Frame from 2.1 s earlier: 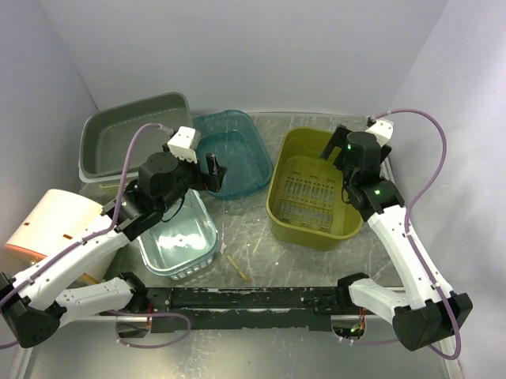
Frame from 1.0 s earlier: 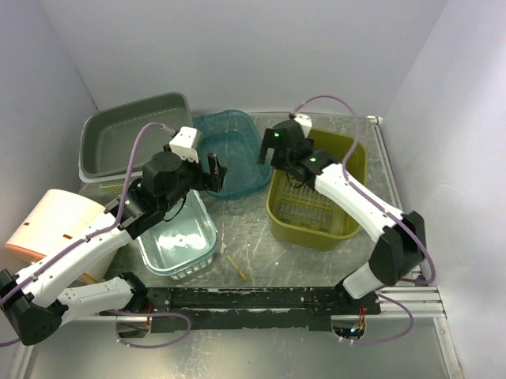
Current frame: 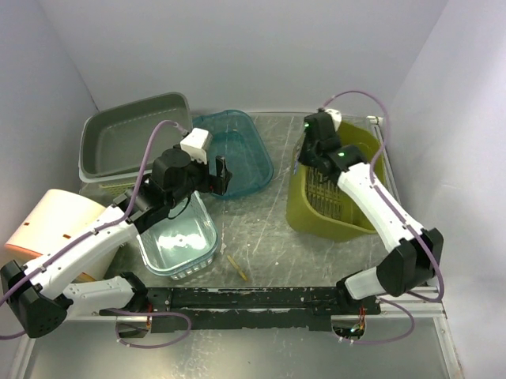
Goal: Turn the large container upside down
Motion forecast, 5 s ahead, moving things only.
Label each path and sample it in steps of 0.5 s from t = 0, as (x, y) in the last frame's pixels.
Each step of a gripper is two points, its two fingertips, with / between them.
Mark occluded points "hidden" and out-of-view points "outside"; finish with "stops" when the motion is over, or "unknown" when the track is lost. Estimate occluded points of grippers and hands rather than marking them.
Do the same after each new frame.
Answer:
olive green slotted bin: (334, 182) (316, 144) (302, 155) (308, 159) (311, 159) (312, 159) (313, 159) (314, 159) (318, 159) (322, 158) (327, 162)
robot's left gripper: (204, 165)/(230, 173) (212, 168)/(237, 178) (218, 173)/(241, 183) (227, 177)/(248, 189) (242, 176)/(260, 188) (258, 184)/(271, 192) (271, 192)/(281, 198) (288, 185)/(289, 187) (295, 177)/(295, 177) (319, 172)/(319, 172) (338, 178)/(338, 178)
robot's right gripper: (305, 155)/(306, 155) (303, 116)/(304, 117) (319, 128)/(320, 129) (331, 130)/(344, 147) (321, 124)/(346, 135) (336, 136)/(345, 139) (336, 137)/(343, 139) (337, 137)/(342, 139) (349, 137)/(353, 139) (367, 156)/(378, 164) (370, 161)/(391, 179)

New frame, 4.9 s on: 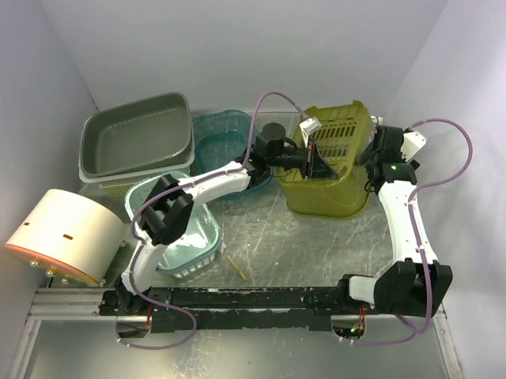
olive green slotted bin: (327, 161) (327, 169) (327, 169) (333, 167) (344, 147) stops
light blue perforated basket: (175, 225) (177, 223) (179, 223) (179, 223) (179, 223) (177, 222) (186, 215) (236, 210) (288, 224) (290, 230) (288, 230)
robot's left gripper: (337, 177)/(337, 177) (335, 179)/(339, 184) (296, 146)/(309, 165) (228, 172)/(251, 183) (204, 184)/(232, 187) (206, 210)/(214, 209) (213, 213)/(215, 213) (259, 212)/(260, 213) (293, 217)/(294, 217) (286, 210)/(296, 208) (271, 199)/(290, 209)
robot's right gripper: (370, 161)/(391, 179) (379, 134)/(403, 153) (336, 149)/(361, 158) (276, 203)/(302, 204) (294, 167)/(320, 173) (292, 172)/(319, 177) (304, 164)/(332, 170) (341, 135)/(372, 149) (377, 138)/(409, 159) (349, 151)/(380, 167) (331, 172)/(359, 188)

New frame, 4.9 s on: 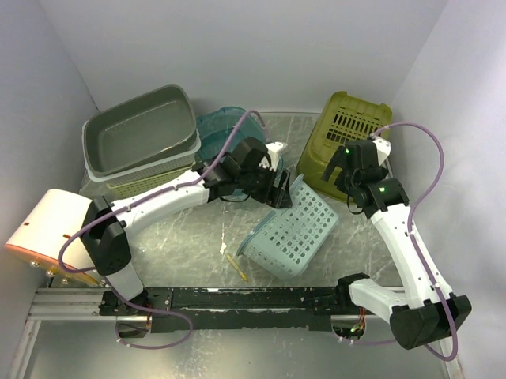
light blue perforated basket: (289, 229) (280, 236) (281, 237) (284, 235) (274, 222) (270, 218) (267, 215) (279, 218) (296, 239) (300, 244) (310, 241)
robot's left gripper: (273, 197)/(291, 205) (258, 202)/(276, 220) (250, 218)/(267, 234) (260, 230)/(262, 232) (243, 213)/(245, 214) (237, 209)/(239, 210) (238, 207)/(240, 207) (243, 212)/(245, 212) (257, 231)/(258, 232) (252, 233)/(266, 238) (249, 231)/(264, 239)
robot's right gripper: (329, 173)/(357, 188) (330, 170)/(357, 185) (328, 167)/(355, 182) (324, 168)/(351, 182) (310, 184)/(336, 196) (291, 195)/(308, 209) (295, 185)/(309, 199) (297, 169)/(312, 181) (298, 166)/(315, 177) (298, 163)/(317, 175) (327, 144)/(354, 158)

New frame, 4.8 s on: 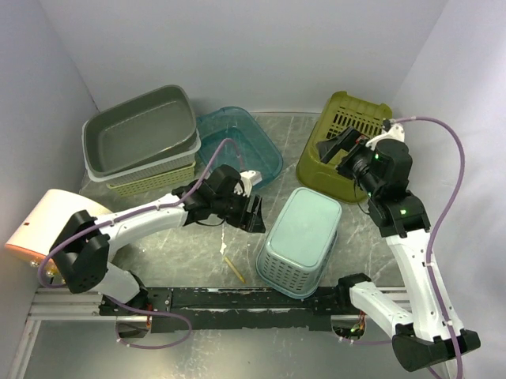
light blue perforated basket: (300, 242) (332, 239) (336, 235) (338, 232) (362, 228) (372, 227) stops
translucent teal tub: (237, 151) (237, 151) (237, 151) (237, 151) (237, 151) (237, 151) (237, 151) (238, 147) (232, 146) (224, 149) (231, 158)
robot's left gripper: (250, 224)/(265, 231) (284, 226)/(297, 236) (289, 211)/(303, 221) (272, 232)/(285, 242) (314, 215)/(328, 228) (247, 207)/(266, 220) (177, 234)/(201, 229) (167, 228)/(193, 222) (172, 218)/(198, 214) (175, 207)/(201, 203) (175, 200)/(203, 197)
robot's right gripper: (319, 143)/(344, 157) (332, 148)/(359, 162) (336, 149)/(363, 163) (331, 147)/(359, 160) (341, 147)/(371, 162) (298, 149)/(327, 154) (224, 182)/(247, 173) (218, 179)/(221, 177) (240, 148)/(243, 149) (233, 149)/(233, 151) (247, 153)/(247, 162)

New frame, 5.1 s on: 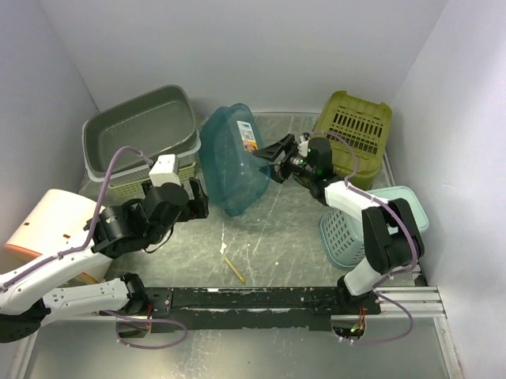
olive green slotted bin: (345, 147) (345, 147) (345, 147) (358, 146) (362, 145) stops
translucent teal tub: (234, 159) (241, 170) (241, 176) (241, 178) (241, 178) (253, 170) (270, 161) (271, 160) (276, 149) (279, 146) (285, 144)
robot's left gripper: (176, 198)/(206, 196) (193, 193)/(220, 192) (206, 197)/(231, 198) (204, 197)/(229, 198) (203, 200)/(228, 202) (211, 194)/(234, 193) (242, 167)/(262, 170) (206, 139)/(232, 142) (181, 149)/(209, 149) (179, 147)/(208, 147) (169, 145)/(199, 144)
robot's right gripper: (254, 153)/(260, 168) (271, 166)/(289, 179) (265, 145)/(290, 148) (298, 160)/(323, 165) (306, 158)/(332, 164) (282, 158)/(308, 162) (296, 161)/(324, 166) (239, 203)/(262, 198) (237, 185)/(260, 184) (224, 176)/(247, 173) (227, 164)/(250, 163)

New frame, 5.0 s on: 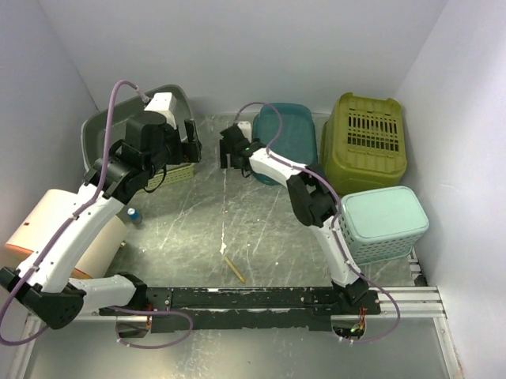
large dark gray tub: (140, 131) (140, 131) (140, 131) (135, 131) (129, 97) (205, 70) (254, 139) (268, 173) (280, 201) (291, 221) (293, 228)
robot's left gripper: (169, 144)/(199, 144) (173, 143)/(202, 145) (163, 121)/(191, 122) (183, 125)/(194, 125) (173, 89)/(175, 89) (209, 78)/(211, 79) (249, 122)/(249, 122) (259, 148)/(259, 147) (266, 168)/(266, 166) (275, 181)/(275, 180) (275, 184)/(275, 182)
robot's right gripper: (229, 164)/(252, 163) (230, 158)/(254, 157) (263, 179)/(290, 178) (271, 174)/(298, 175) (270, 174)/(298, 176) (305, 159)/(334, 169) (360, 153)/(393, 171) (363, 142)/(399, 160) (357, 143)/(393, 159) stops

